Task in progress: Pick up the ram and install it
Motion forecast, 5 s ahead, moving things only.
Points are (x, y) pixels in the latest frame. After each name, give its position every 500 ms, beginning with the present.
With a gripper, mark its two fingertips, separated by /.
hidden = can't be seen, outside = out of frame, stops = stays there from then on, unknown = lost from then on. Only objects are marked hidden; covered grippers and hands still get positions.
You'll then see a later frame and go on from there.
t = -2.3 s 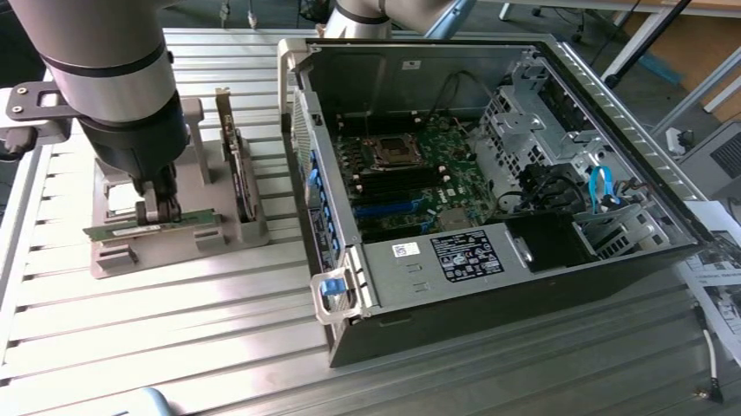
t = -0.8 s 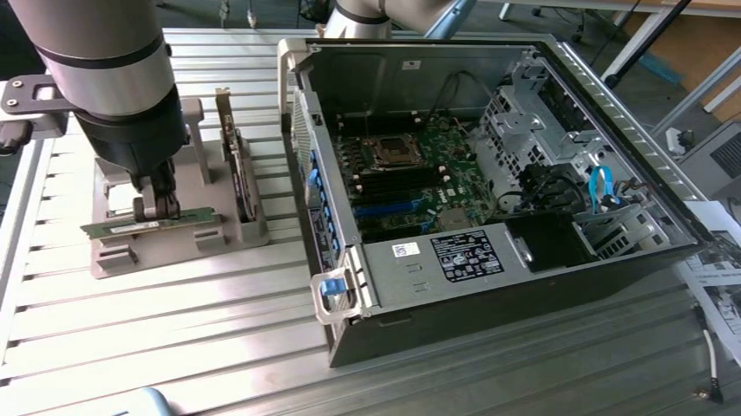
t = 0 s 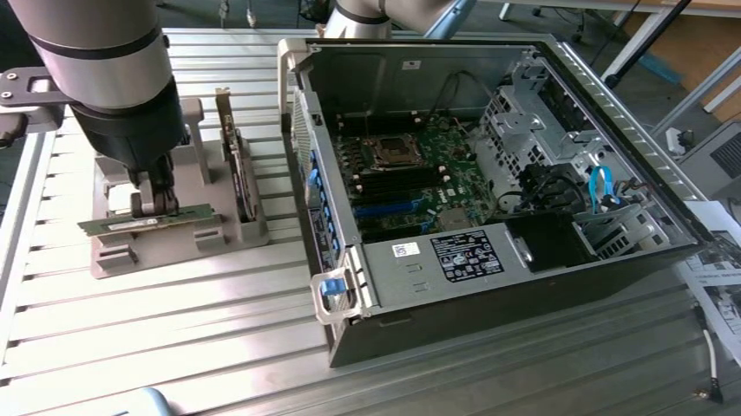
green RAM stick: (147, 220) (146, 218) (145, 216) (143, 215) (142, 213) (141, 212) (140, 209) (138, 206) (137, 204) stops
gripper: (151, 232)/(151, 233) (151, 231)/(150, 232) (150, 229)/(149, 230) (149, 227)/(148, 228) (148, 225)/(147, 227) (147, 225)/(147, 226) (146, 222)/(146, 223) (144, 218)/(143, 219) (142, 216)/(142, 217) stops

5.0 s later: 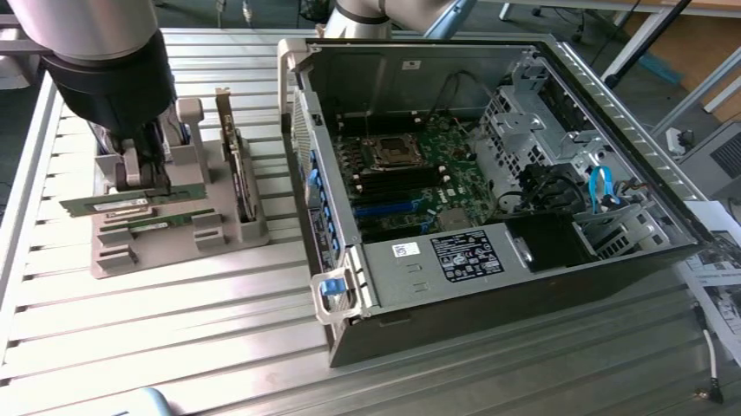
green RAM stick: (134, 199) (132, 195) (130, 192) (128, 188) (127, 186) (126, 184) (124, 181) (123, 179) (122, 176) (120, 173) (117, 169)
gripper: (140, 211)/(139, 212) (137, 206)/(137, 208) (135, 203)/(135, 204) (133, 200)/(133, 201) (132, 196)/(131, 198) (131, 196)/(131, 197) (130, 194)/(129, 195) (128, 190)/(127, 191) (127, 188)/(126, 189) (125, 184)/(124, 185) (122, 179)/(121, 180)

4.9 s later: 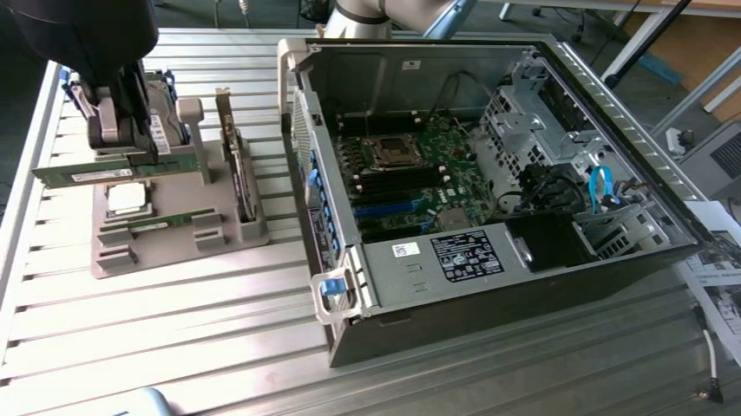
green RAM stick: (118, 170) (115, 165) (113, 163) (110, 158) (108, 156) (105, 152) (103, 148) (101, 143) (98, 140) (96, 137) (94, 135)
gripper: (122, 180)/(122, 181) (119, 175)/(119, 176) (117, 171)/(116, 172) (115, 167)/(114, 169) (113, 164)/(113, 165) (111, 161)/(111, 162) (109, 157)/(108, 158) (106, 152)/(106, 153) (104, 148)/(103, 149) (102, 144)/(101, 146) (100, 140)/(99, 141)

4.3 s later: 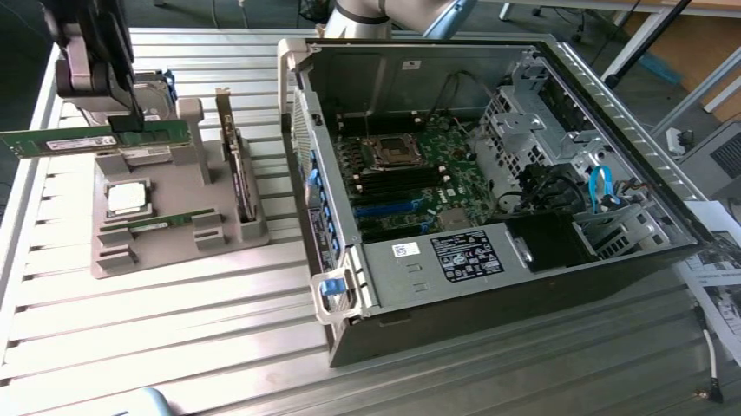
green RAM stick: (96, 138) (95, 135) (93, 133) (92, 131) (91, 130) (92, 129) (97, 129) (105, 128) (116, 127) (127, 126) (136, 126)
gripper: (103, 146)/(102, 147) (101, 142)/(100, 143) (99, 138)/(98, 139) (99, 138)/(98, 139) (99, 137)/(99, 138) (99, 137)/(99, 138) (102, 137)/(102, 138) (109, 137)/(108, 138) (117, 137)/(116, 139) (126, 138)/(125, 139) (136, 138)/(136, 139)

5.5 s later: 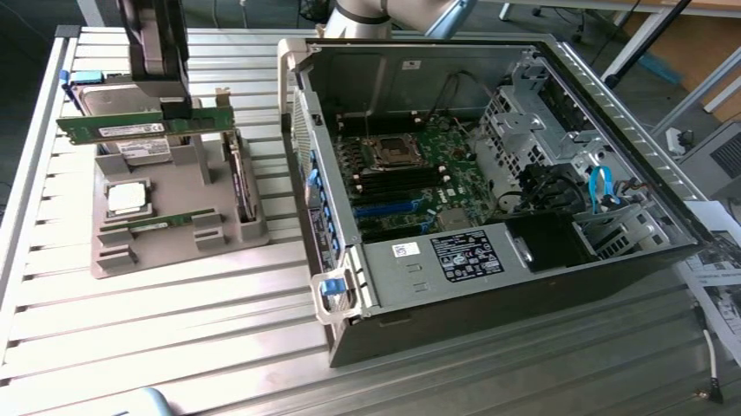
green RAM stick: (148, 125) (157, 124) (166, 123) (176, 122) (187, 122) (196, 122) (205, 121) (216, 121) (228, 121) (240, 120) (253, 119)
gripper: (144, 138)/(144, 140) (152, 139)/(151, 140) (160, 139)/(160, 140) (169, 139)/(168, 140) (177, 140)/(177, 141) (186, 140)/(186, 141) (195, 140)/(194, 141) (204, 140)/(204, 142) (215, 141)/(214, 142) (225, 141)/(225, 142) (235, 142)/(235, 143)

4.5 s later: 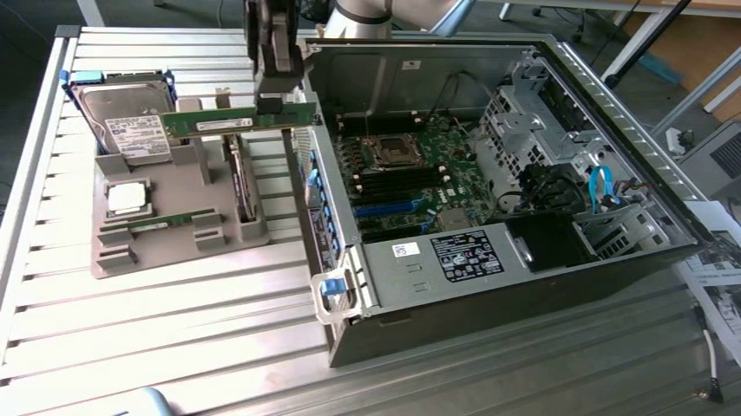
green RAM stick: (240, 120) (253, 119) (267, 118) (280, 117) (293, 117) (305, 116) (319, 115) (333, 115) (347, 115) (359, 114) (368, 114)
gripper: (225, 141)/(225, 142) (235, 142)/(235, 143) (247, 142)/(247, 143) (260, 142)/(259, 144) (275, 143)/(275, 144) (289, 143)/(289, 145) (301, 144)/(301, 145) (315, 144)/(315, 145) (331, 145)/(331, 146) (342, 145)/(342, 146) (353, 145)/(353, 147)

